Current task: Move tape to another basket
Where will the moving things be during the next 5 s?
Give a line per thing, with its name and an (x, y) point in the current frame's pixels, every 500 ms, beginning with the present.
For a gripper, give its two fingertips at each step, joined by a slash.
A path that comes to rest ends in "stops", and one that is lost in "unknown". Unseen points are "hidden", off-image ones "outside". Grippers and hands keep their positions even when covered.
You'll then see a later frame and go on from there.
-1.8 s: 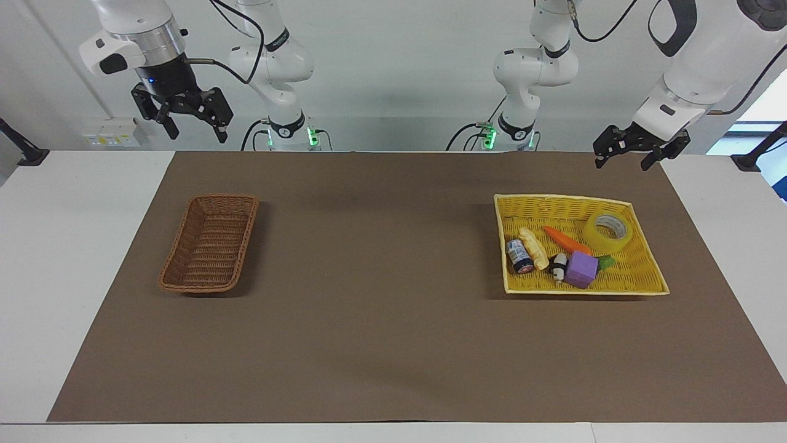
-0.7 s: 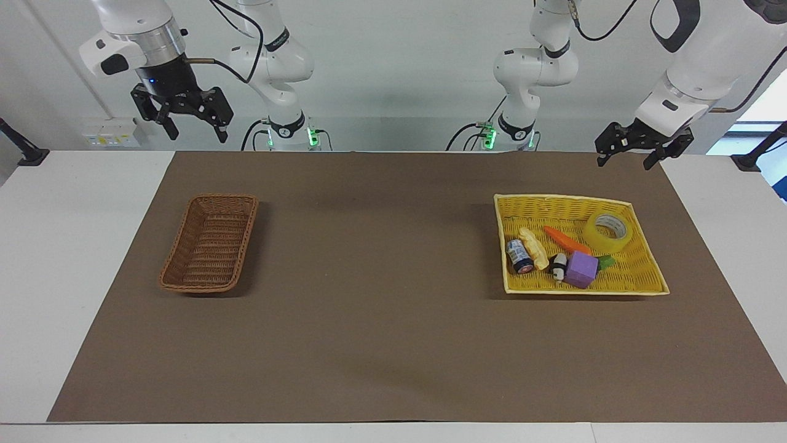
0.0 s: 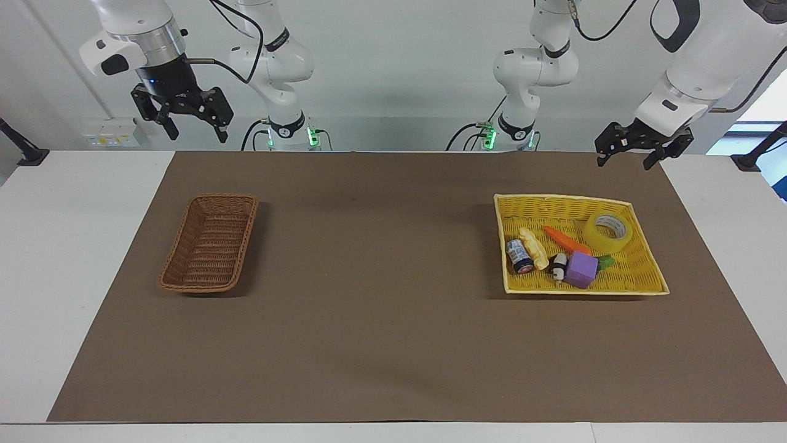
robot's left gripper: (603, 163)/(645, 166) (603, 163)/(646, 166) (603, 164)/(646, 166) (603, 164)/(646, 166) (603, 164)/(646, 166) (603, 164)/(646, 166) (605, 163)/(648, 167) (605, 168)/(648, 171) (606, 178)/(647, 181) (600, 203)/(639, 207) (589, 222)/(625, 228)

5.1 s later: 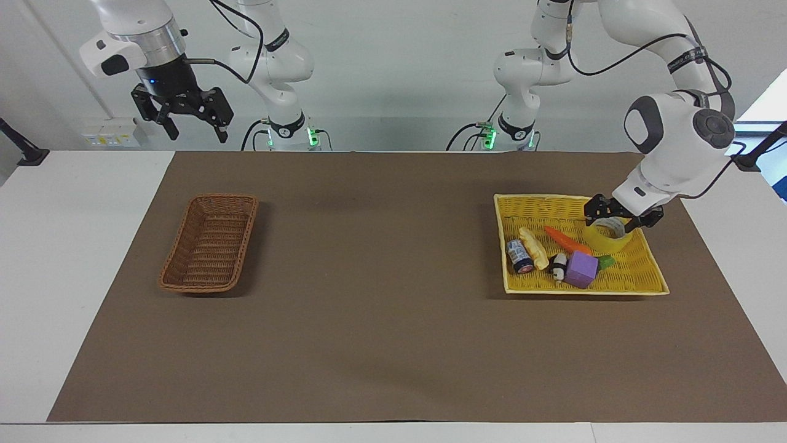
yellow tape roll: (607, 231) (607, 232) (607, 233) (607, 233) (604, 231) (606, 226) (593, 225) (532, 226) (445, 209) (393, 194) (362, 181)
robot's left gripper: (589, 223)/(625, 230) (587, 226)/(617, 235) (592, 225)/(620, 236) (614, 226)/(639, 242) (611, 236)/(624, 245) (617, 235)/(624, 240) (613, 234)/(621, 237) (544, 234)/(553, 235) (458, 214)/(466, 215) (400, 204)/(407, 206) (370, 188)/(377, 191)
robot's right gripper: (177, 136)/(222, 139) (177, 136)/(222, 139) (177, 136)/(222, 139) (177, 136)/(222, 139) (177, 136)/(222, 139) (177, 136)/(222, 139) (174, 136)/(219, 139) (181, 138)/(225, 140) (233, 165)/(275, 163) (285, 175)/(320, 167) (324, 187)/(353, 175)

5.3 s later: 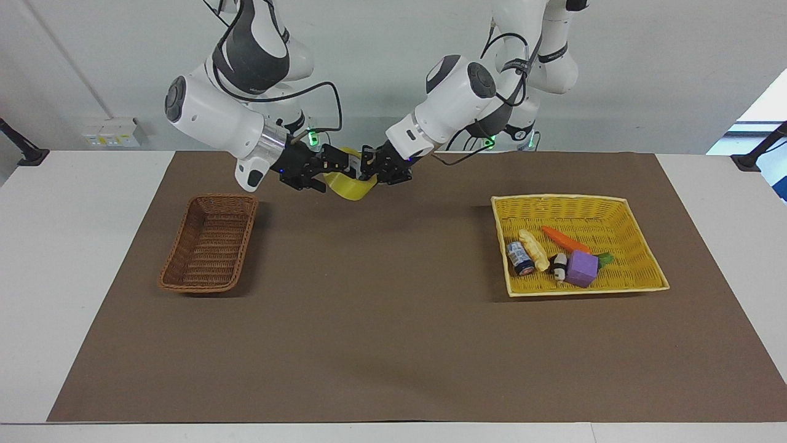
yellow tape roll: (350, 175) (347, 176) (342, 179) (334, 182) (296, 195) (239, 219) (217, 232) (216, 236) (215, 239) (210, 244) (203, 251)
robot's left gripper: (361, 183)/(368, 186) (358, 185)/(365, 188) (352, 181)/(367, 188) (363, 175)/(393, 189) (436, 204)/(468, 209) (522, 213)/(558, 216) (581, 188)/(625, 193) (602, 179)/(645, 184) (602, 179)/(645, 183) (603, 176)/(645, 177) (604, 176)/(646, 176)
robot's right gripper: (326, 189)/(353, 176) (329, 183)/(352, 170) (344, 178)/(346, 177) (344, 179)/(344, 179) (312, 193)/(312, 193) (239, 221)/(239, 221) (224, 233)/(224, 233) (221, 238)/(224, 236) (207, 242)/(224, 230) (191, 246)/(213, 232) (168, 251)/(202, 243)

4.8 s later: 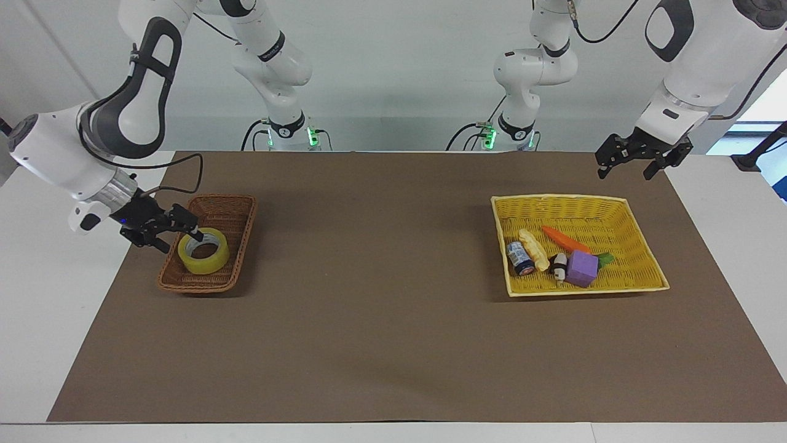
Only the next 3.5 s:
robot's right gripper: (169, 249)/(200, 239) (169, 250)/(208, 249) (183, 213)/(224, 218) (168, 158)/(211, 165) (166, 148)/(209, 154) (166, 120)/(210, 124) stops

